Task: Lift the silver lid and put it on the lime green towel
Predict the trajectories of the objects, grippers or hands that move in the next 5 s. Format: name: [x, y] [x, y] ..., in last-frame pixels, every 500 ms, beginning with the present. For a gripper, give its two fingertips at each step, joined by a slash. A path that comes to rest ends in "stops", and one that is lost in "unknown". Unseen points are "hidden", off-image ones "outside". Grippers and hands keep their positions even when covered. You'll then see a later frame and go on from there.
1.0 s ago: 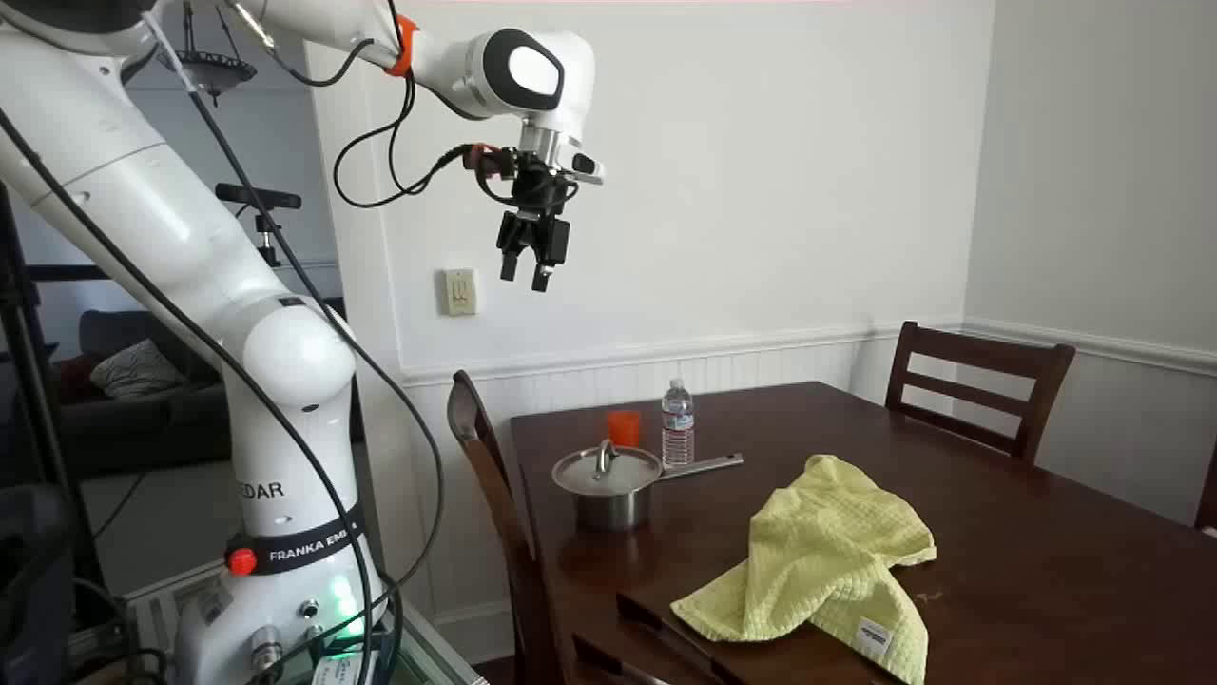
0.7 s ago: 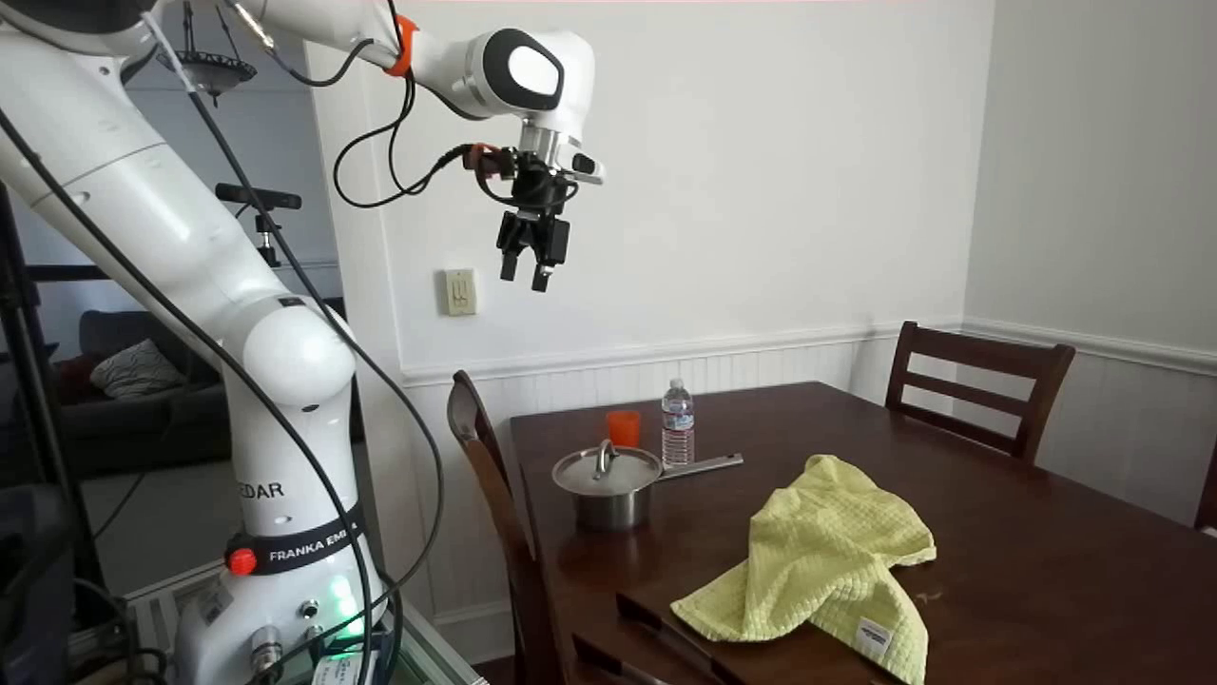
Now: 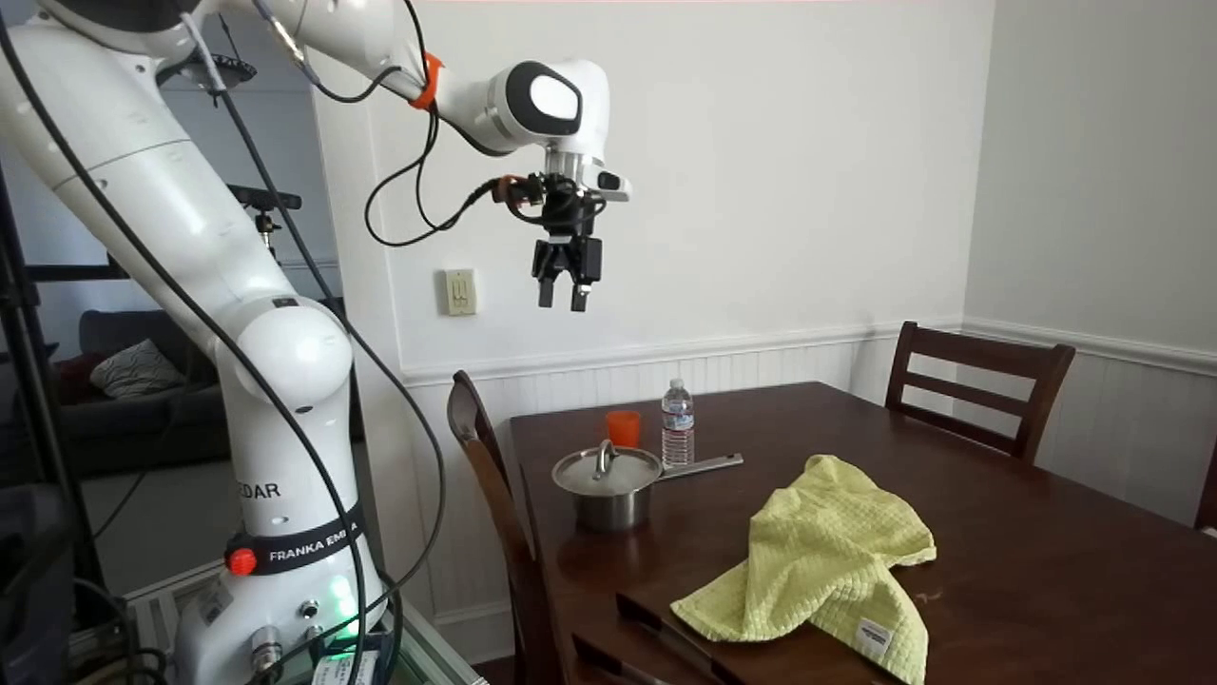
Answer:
silver pot lid: [607, 468] [607, 468] [607, 468] [607, 468] [607, 468] [607, 468] [607, 468] [607, 468] [617, 445] [659, 419] [694, 431]
gripper: [579, 311]/[549, 308] [622, 371]/[579, 373] [625, 375]/[580, 373] [618, 413]/[573, 406] [614, 439]/[570, 434] [625, 456]/[579, 451] [627, 452]/[587, 449] [618, 451]/[603, 450] [614, 434]/[607, 433] [667, 395]/[660, 393] [686, 405]/[679, 403]

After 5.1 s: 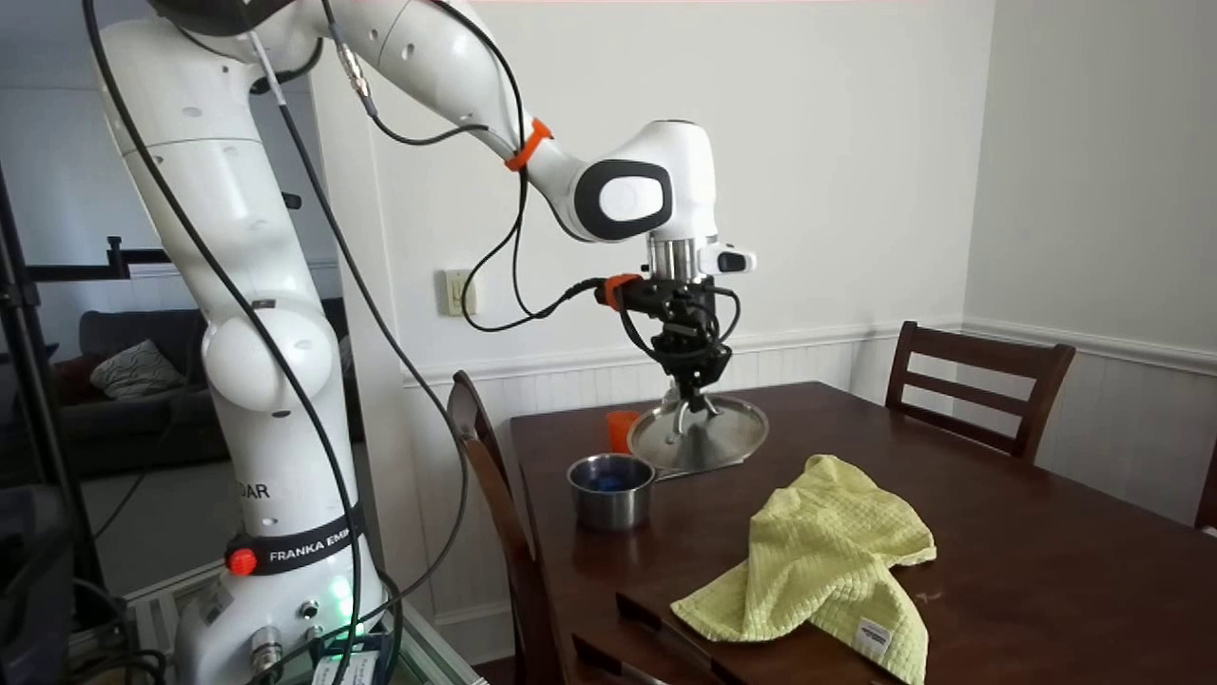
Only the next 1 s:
silver pot lid: [698, 434] [780, 537] [815, 556]
gripper: [699, 411]/[692, 408] [783, 512]/[777, 506] [821, 503]/[818, 496]

